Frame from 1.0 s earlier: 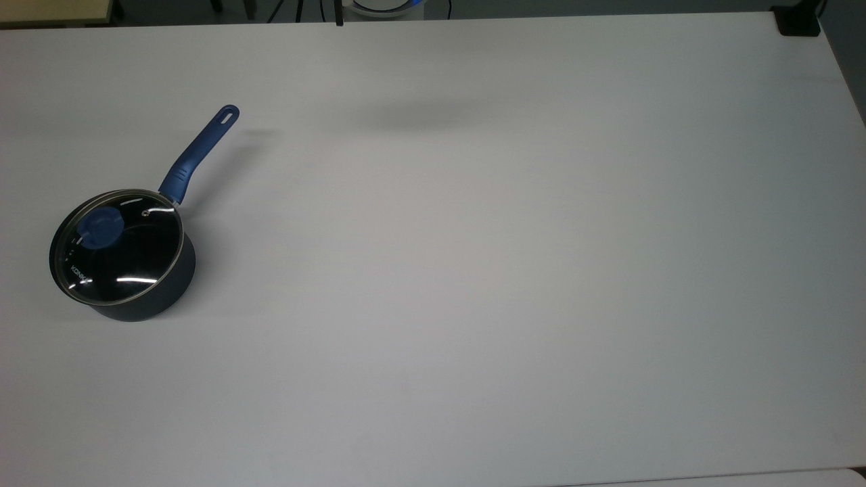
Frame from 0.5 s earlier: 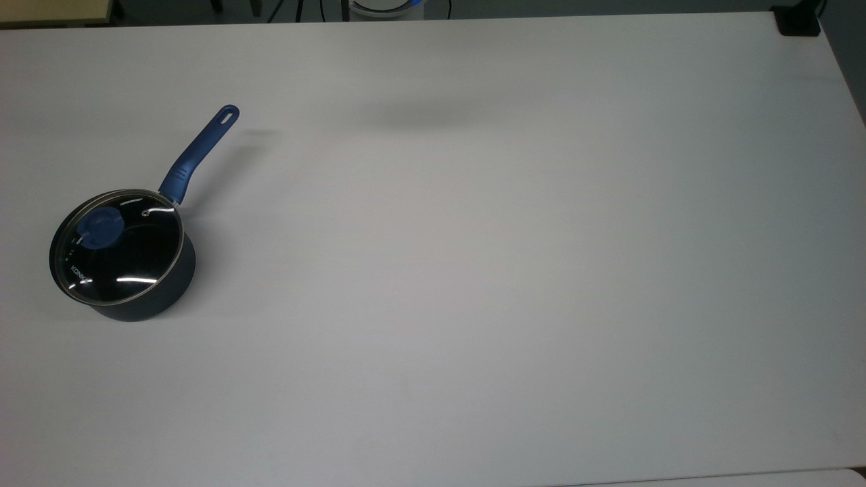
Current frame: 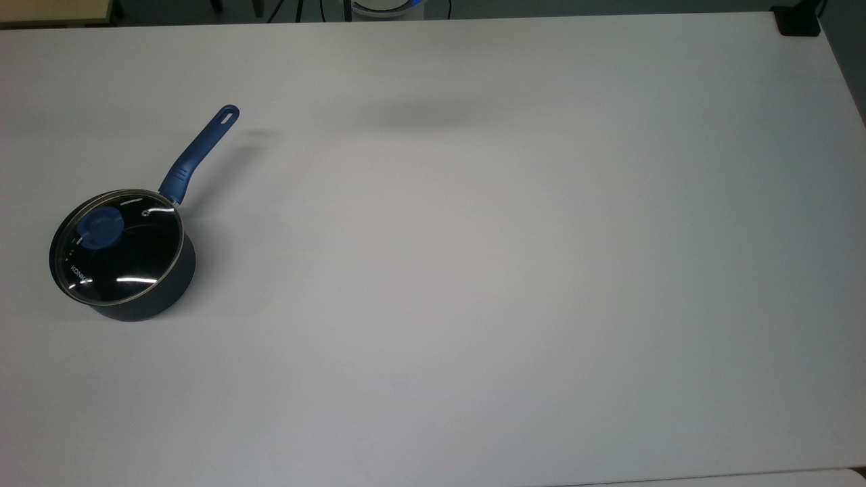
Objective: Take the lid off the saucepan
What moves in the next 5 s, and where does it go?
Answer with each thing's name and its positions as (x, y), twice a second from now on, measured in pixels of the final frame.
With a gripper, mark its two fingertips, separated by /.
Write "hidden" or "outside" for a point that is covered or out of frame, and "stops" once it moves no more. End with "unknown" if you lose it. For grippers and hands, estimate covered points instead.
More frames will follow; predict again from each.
glass lid with blue knob: (115, 246) (115, 246) (115, 246) (115, 246) (115, 246) (115, 246) (132, 238) (295, 135) (328, 163) (339, 173) (340, 174)
gripper: (262, 13)/(341, 15) (250, 25)/(328, 24) (171, 73)/(244, 82) (108, 159)/(142, 200) (99, 212)/(119, 255) (102, 223)/(121, 259) (99, 222)/(121, 250) (267, 116)/(311, 128) (323, 151)/(361, 158) (308, 154)/(363, 167) (325, 50)/(394, 68)

